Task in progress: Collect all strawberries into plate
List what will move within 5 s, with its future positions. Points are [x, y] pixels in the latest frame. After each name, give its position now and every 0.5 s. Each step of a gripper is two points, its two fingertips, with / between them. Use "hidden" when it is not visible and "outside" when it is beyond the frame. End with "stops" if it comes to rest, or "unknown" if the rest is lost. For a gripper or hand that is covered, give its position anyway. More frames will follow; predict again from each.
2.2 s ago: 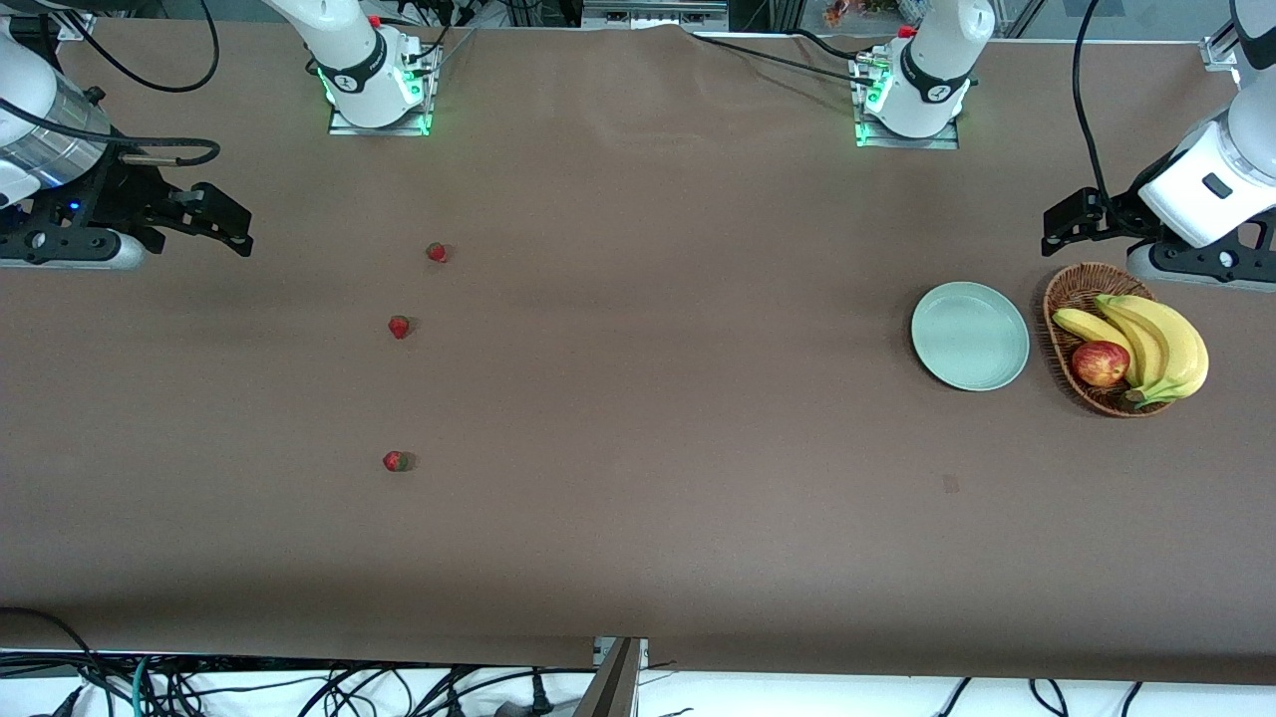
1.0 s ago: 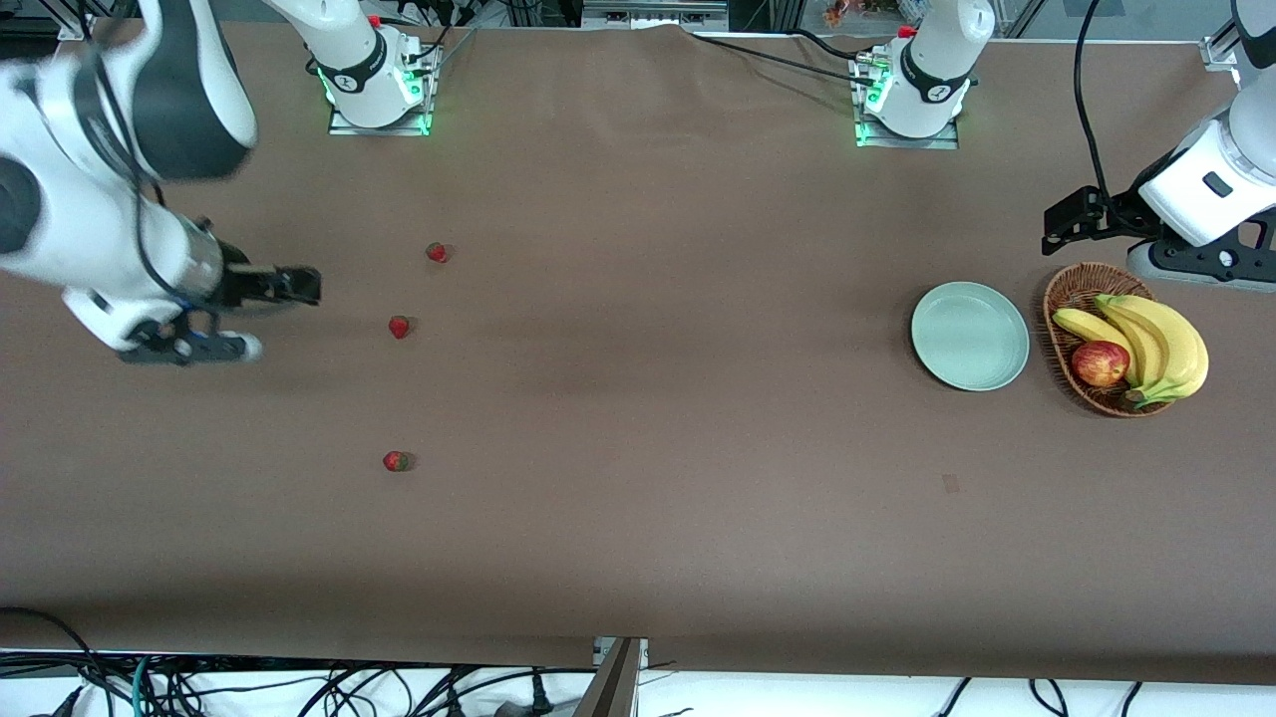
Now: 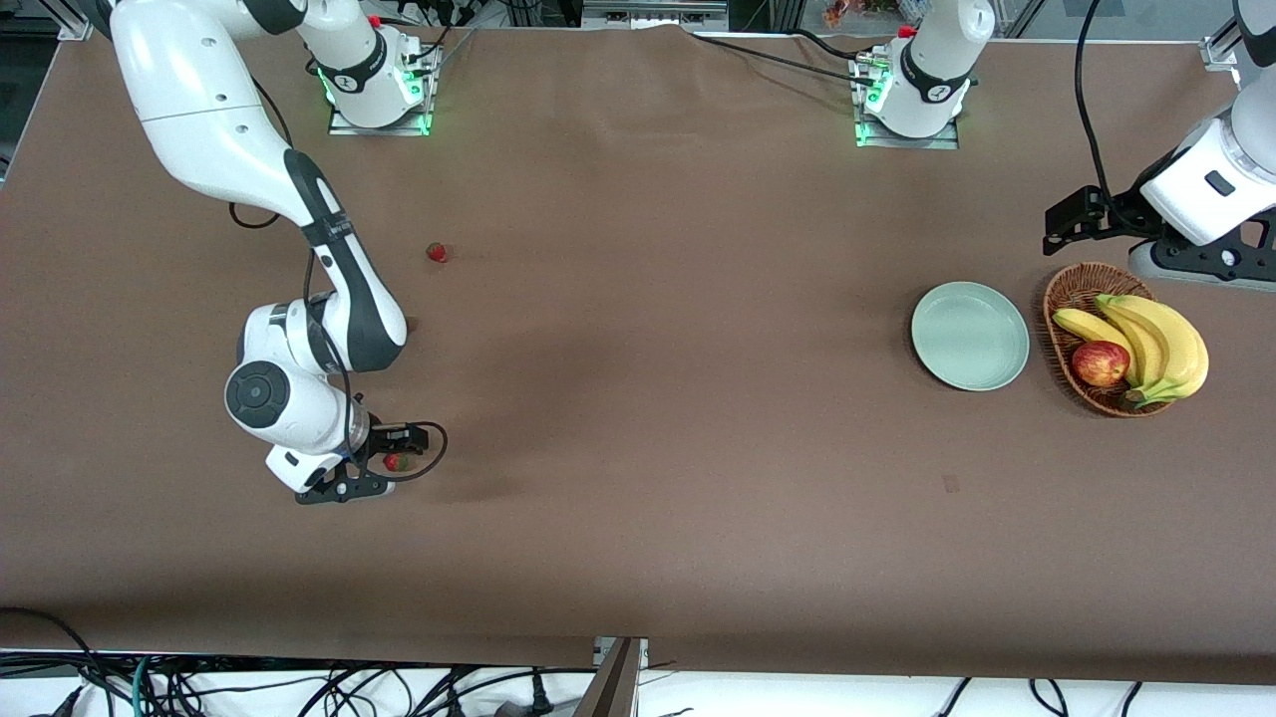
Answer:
red strawberry: [395, 462] hidden hidden hidden hidden hidden [768, 366] [782, 388] [792, 402] [792, 402] hidden
robot's left gripper: [1047, 248]/[1125, 258] [1047, 248]/[1125, 258] [1045, 248]/[1123, 259] [1044, 249]/[1123, 259] [1044, 249]/[1121, 259] [1042, 250]/[1120, 260] [1041, 251]/[1118, 261] [997, 273]/[1068, 284] [875, 308]/[937, 313] [816, 363]/[871, 363] [783, 399]/[836, 396]
robot's right gripper: [364, 457]/[417, 451] [378, 467]/[415, 462] [379, 463]/[411, 459] [406, 450]/[427, 449] [576, 405]/[597, 408] [731, 349]/[749, 354] [757, 343]/[789, 353] [640, 387]/[686, 402] [444, 398]/[496, 403] [378, 337]/[425, 340] [385, 316]/[421, 318]

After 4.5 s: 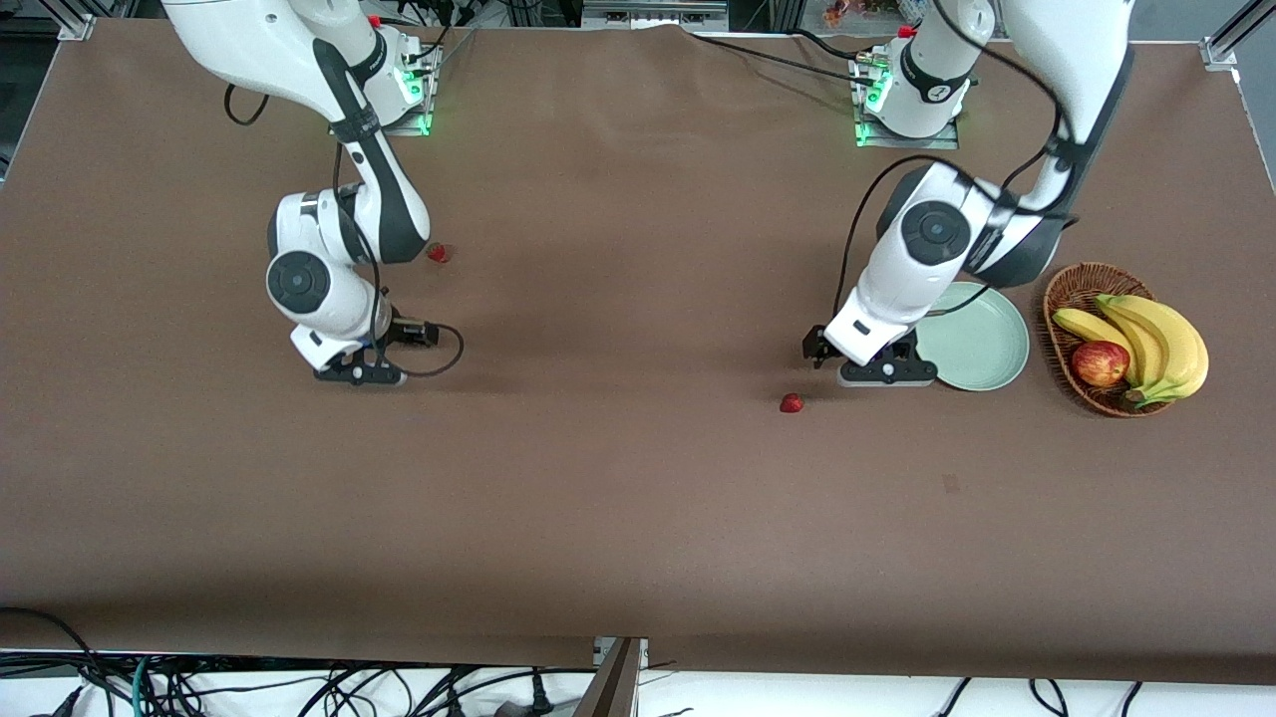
red strawberry: [792, 402] hidden hidden hidden hidden hidden hidden hidden hidden [1005, 329] [1001, 329]
red strawberry: hidden hidden [399, 327] [400, 327] [478, 369] [631, 374] [726, 359] [803, 347] stops
robot's left gripper: [817, 361]/[873, 360] [785, 397]/[837, 395] [766, 399]/[817, 395] [777, 400]/[803, 397] [801, 395]/[821, 393] [946, 371]/[969, 374] [1004, 357]/[1025, 361] [977, 347]/[996, 351] [976, 346]/[1019, 355] [904, 353]/[960, 358] [812, 355]/[865, 356]
robot's right gripper: [378, 341]/[425, 344] [384, 316]/[422, 318] [386, 323]/[417, 324] [391, 328]/[409, 329] [465, 365]/[482, 366] [625, 370]/[641, 376] [751, 324]/[767, 332] [751, 322]/[781, 337] [603, 345]/[648, 360] [443, 316]/[488, 321] [408, 267]/[448, 272]

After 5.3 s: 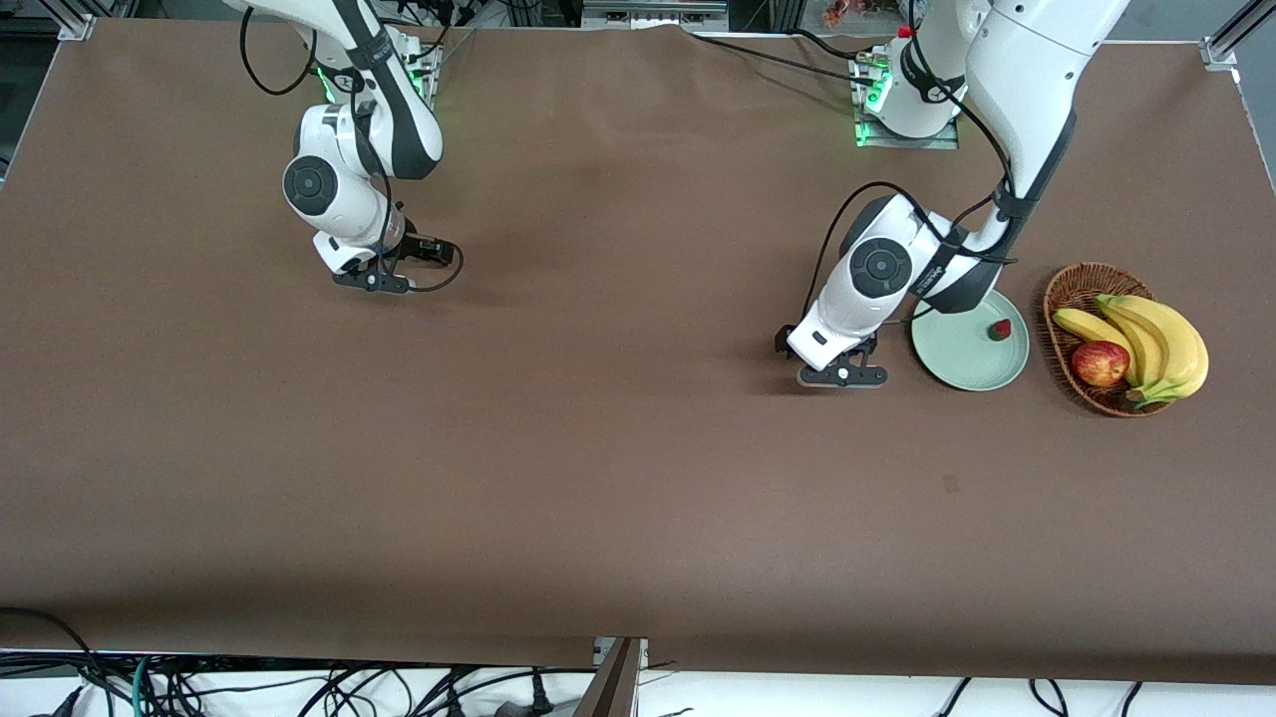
robot's left gripper: [789, 351]/[840, 353] [788, 345]/[825, 345] [802, 348]/[820, 348] [928, 338]/[948, 340] [991, 341]/[1010, 344] [974, 345]/[1004, 351] [998, 342]/[1054, 353] [955, 328]/[1011, 338] [820, 283]/[876, 286] [767, 249]/[817, 250] [757, 236]/[805, 237]
robot's right gripper: [404, 256]/[444, 262] [413, 252]/[447, 257] [425, 255]/[441, 256] [449, 300]/[465, 302] [591, 354]/[607, 359] [731, 328]/[748, 336] [709, 334]/[741, 353] [568, 358]/[618, 375] [455, 351]/[514, 370] [357, 347]/[422, 360] [252, 292]/[323, 299]

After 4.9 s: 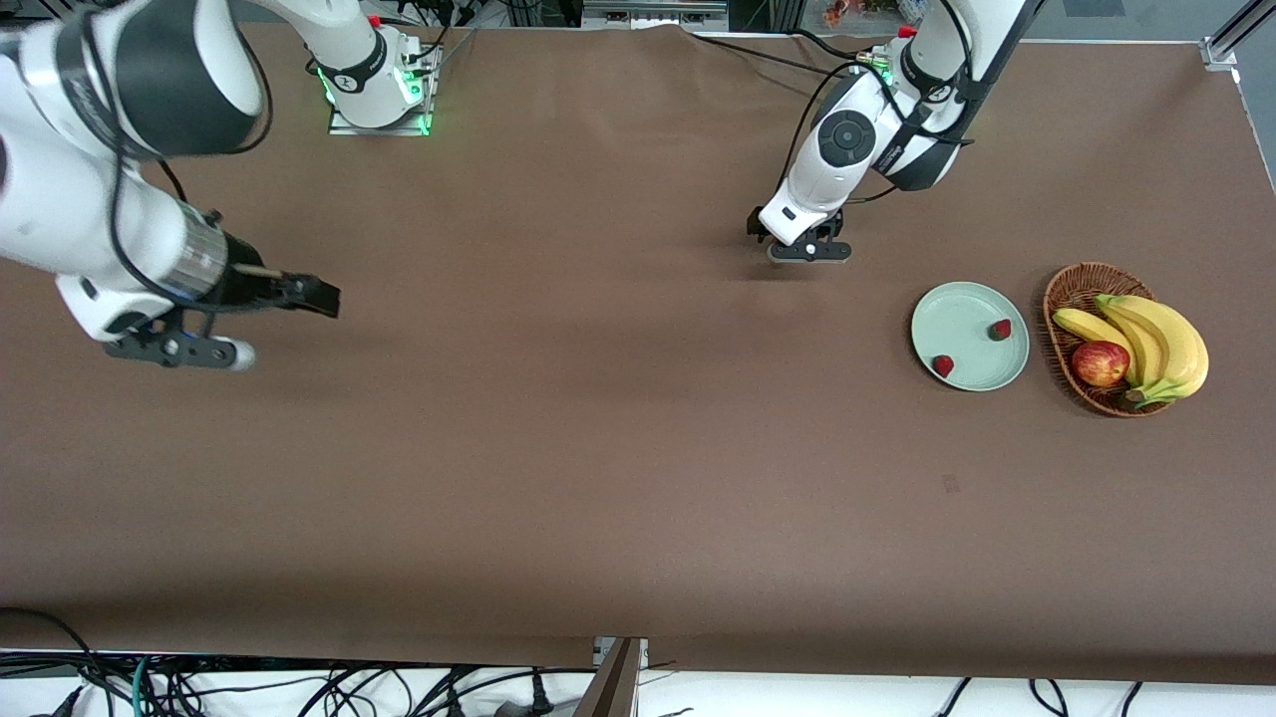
robot's left gripper: [759, 237]/[808, 238] [746, 233]/[792, 234] [758, 236]/[772, 236] [758, 239]/[771, 239] [775, 255]/[792, 253] [775, 265]/[796, 262] [778, 265]/[793, 263] [779, 269]/[795, 266] [869, 285]/[887, 282] [987, 310]/[1005, 310] [960, 345]/[976, 344]
robot's right gripper: [261, 300]/[331, 308] [224, 251]/[299, 256] [208, 258]/[286, 264] [191, 259]/[272, 265] [193, 267]/[274, 273] stops

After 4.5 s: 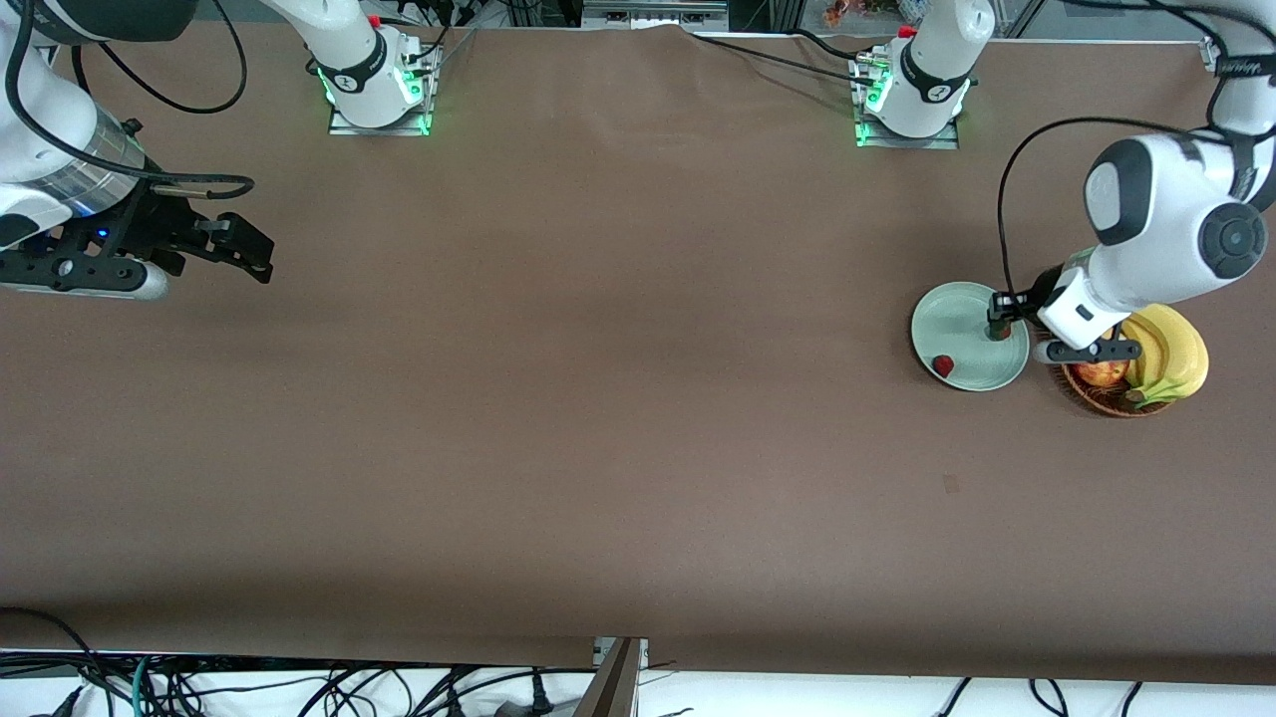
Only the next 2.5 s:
robot's left gripper: [988, 317]/[1006, 316] [960, 345]/[976, 344] [986, 331]/[1039, 335] [1048, 260]/[1117, 272] [1055, 232]/[1131, 245] [1048, 234]/[1124, 245]

